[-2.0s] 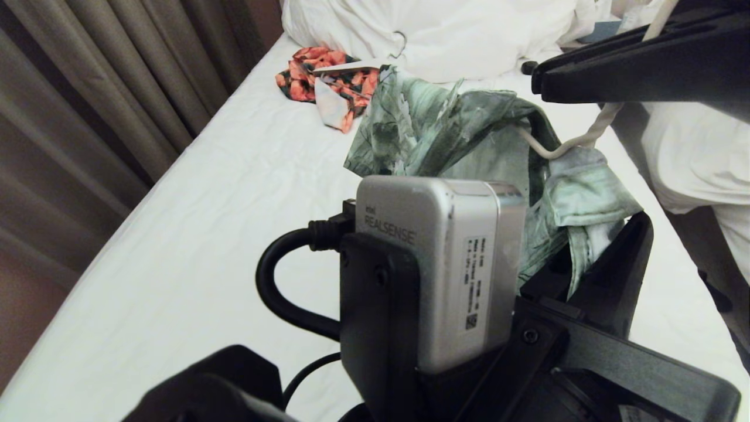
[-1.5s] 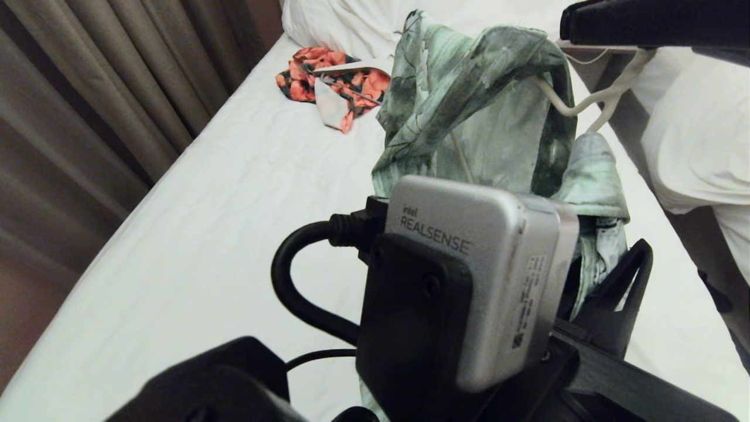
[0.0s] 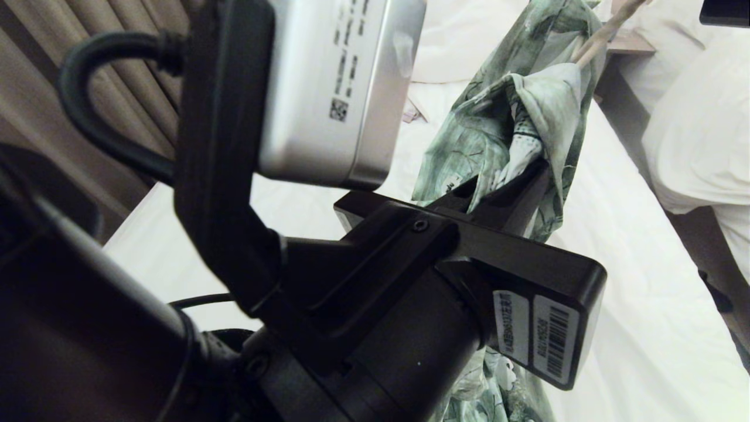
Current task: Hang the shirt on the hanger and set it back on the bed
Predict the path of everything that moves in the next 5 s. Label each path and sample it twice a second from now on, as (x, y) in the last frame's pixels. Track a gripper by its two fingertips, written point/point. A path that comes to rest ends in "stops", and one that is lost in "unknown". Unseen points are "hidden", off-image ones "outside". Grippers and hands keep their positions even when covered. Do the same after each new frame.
green floral shirt: (504, 217) (524, 229) (545, 240) (545, 246) (545, 251) (545, 246) (545, 240) (545, 233) (545, 227) (545, 221) (545, 215)
cream plastic hanger: (557, 105) (577, 111) (598, 117) (598, 117) (603, 117) (604, 107) (604, 94) (604, 84) (604, 79) (604, 75) (603, 71)
robot's left gripper: (506, 159)/(512, 160) (454, 146)/(548, 155) (428, 135)/(567, 146) (406, 125)/(551, 131) (395, 109)/(532, 109) (439, 107)/(445, 107) stops

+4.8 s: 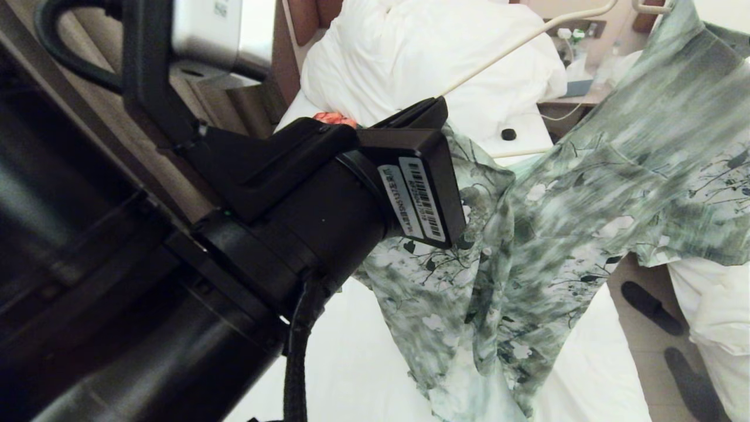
green floral shirt: (545, 217) (545, 211) (545, 205) (545, 204) (546, 209) (546, 212) (536, 215) (533, 217) (533, 217) (528, 220) (521, 220)
cream plastic hanger: (604, 73) (602, 70) (601, 67) (595, 67) (587, 74) (587, 79) (571, 95) (550, 105) (544, 106) (537, 111) (527, 111)
robot's left gripper: (439, 110)/(441, 110) (450, 126)/(452, 126) (447, 150)/(473, 152) (422, 144)/(502, 145) (412, 130)/(503, 125) (453, 131)/(455, 131) (439, 109)/(441, 109) (463, 107)/(466, 107) (469, 124)/(471, 124) (470, 117)/(472, 117) (477, 120)/(480, 120)

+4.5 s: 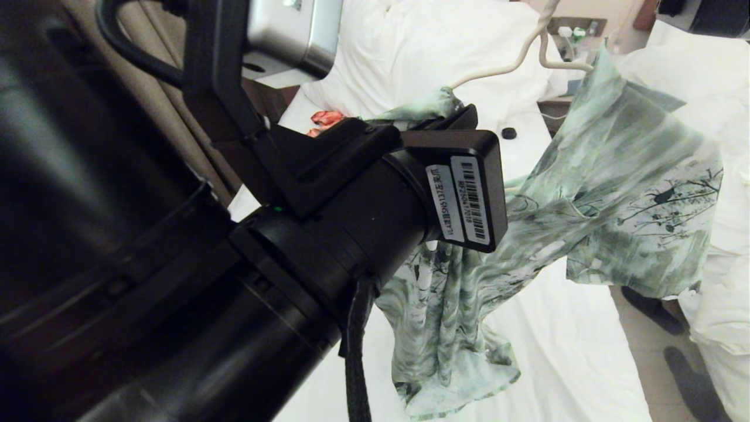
green floral shirt: (527, 220) (520, 220) (504, 215) (498, 217) (498, 210) (509, 204) (521, 194) (526, 191) (528, 195) stops
cream plastic hanger: (537, 111) (526, 111) (506, 111) (506, 111) (523, 98) (545, 83) (570, 65) (584, 56) (587, 58) (591, 57) (595, 52)
robot's left gripper: (470, 116)/(472, 116) (477, 119)/(480, 119) (490, 111)/(493, 111) (484, 130)/(504, 131) (449, 138)/(554, 148) (443, 143)/(563, 157) (489, 155)/(491, 155) (449, 178)/(450, 178) (328, 122)/(329, 123) (268, 100)/(269, 101) (245, 96)/(246, 97)

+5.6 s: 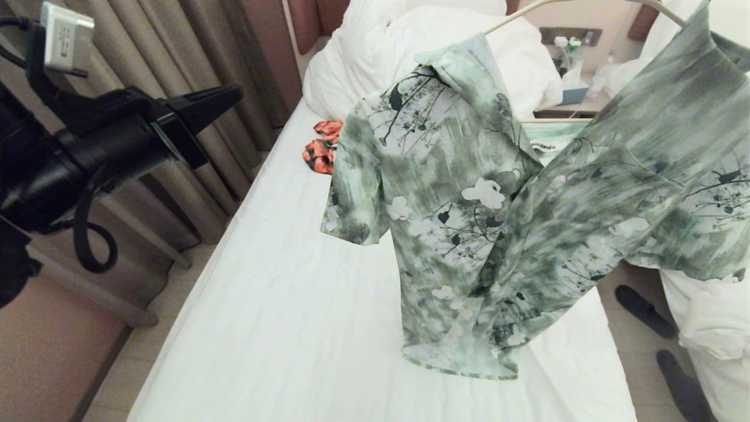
green floral shirt: (533, 195) (533, 190) (526, 184) (511, 188) (498, 193) (490, 193) (490, 195) (485, 205) (480, 212) (481, 216) (490, 207)
cream plastic hanger: (594, 54) (594, 46) (576, 39) (543, 53) (517, 69) (506, 73) (509, 73) (497, 86) (487, 96) (491, 100) (508, 91)
robot's left gripper: (245, 96)/(246, 97) (253, 88)/(254, 89) (327, 60)/(328, 60) (423, 128)/(424, 128) (450, 160)/(451, 160) (426, 153)/(464, 160) (389, 127)/(457, 136) (379, 120)/(457, 129) (387, 116)/(448, 123) (408, 117)/(410, 117) (370, 95)/(372, 95)

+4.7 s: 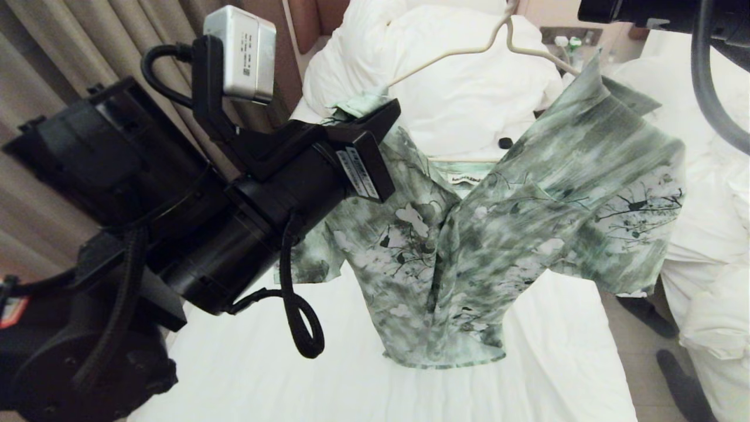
green floral shirt: (483, 217) (494, 203) (497, 189) (486, 174) (483, 177) (489, 208) (493, 235) (498, 244) (504, 248) (506, 256) (482, 268)
cream plastic hanger: (495, 102) (514, 85) (516, 72) (507, 62) (498, 59) (486, 73) (465, 101) (462, 116) (482, 112) (484, 113) (439, 125)
robot's left gripper: (397, 110)/(399, 110) (365, 94)/(366, 94) (336, 84)/(337, 84) (320, 80)/(321, 80) (308, 73)/(310, 73) (385, 113)/(386, 113) (456, 177)/(457, 177) (468, 210)/(469, 211) (410, 187)/(440, 197) (398, 185)/(430, 198) (454, 200)/(455, 201)
robot's right gripper: outside outside outside outside outside outside outside (478, 33)/(480, 33) (506, 27)/(508, 27) (516, 27)/(518, 27) (469, 40)/(472, 40)

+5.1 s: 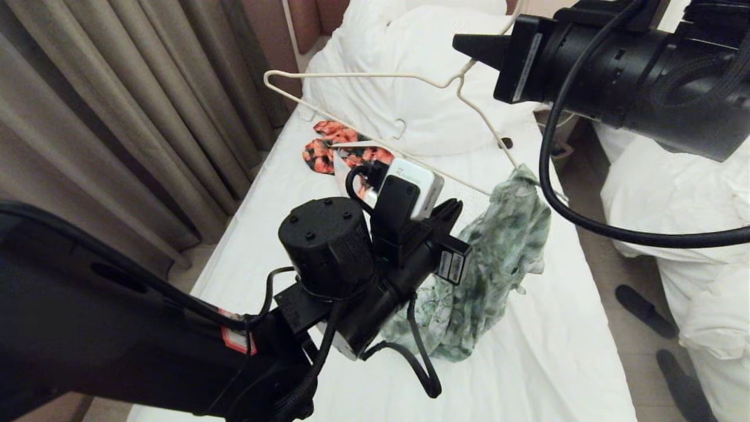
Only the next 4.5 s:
green floral shirt: (475, 272) (467, 277) (459, 281) (460, 281) (463, 284) (461, 282) (460, 280) (452, 275) (452, 271) (459, 270)
cream plastic hanger: (424, 129) (404, 140) (384, 150) (390, 147) (373, 166) (370, 158) (366, 147) (359, 135) (379, 130) (401, 131)
robot's left gripper: (459, 205)/(460, 206) (486, 232)/(487, 233) (461, 219)/(462, 219) (451, 209)/(452, 210) (483, 225)/(484, 226) (485, 218)/(486, 218) (480, 223)/(482, 223) (497, 239)/(498, 239) (492, 242)/(493, 243) (481, 239)/(482, 239)
robot's right gripper: (455, 44)/(458, 44) (415, 58)/(418, 58) (409, 67)/(411, 67) (415, 64)/(418, 65) (387, 86)/(390, 86) (385, 79)/(388, 79) (390, 62)/(393, 63) (387, 44)/(390, 45) (408, 25)/(411, 26) (452, 66)/(454, 66)

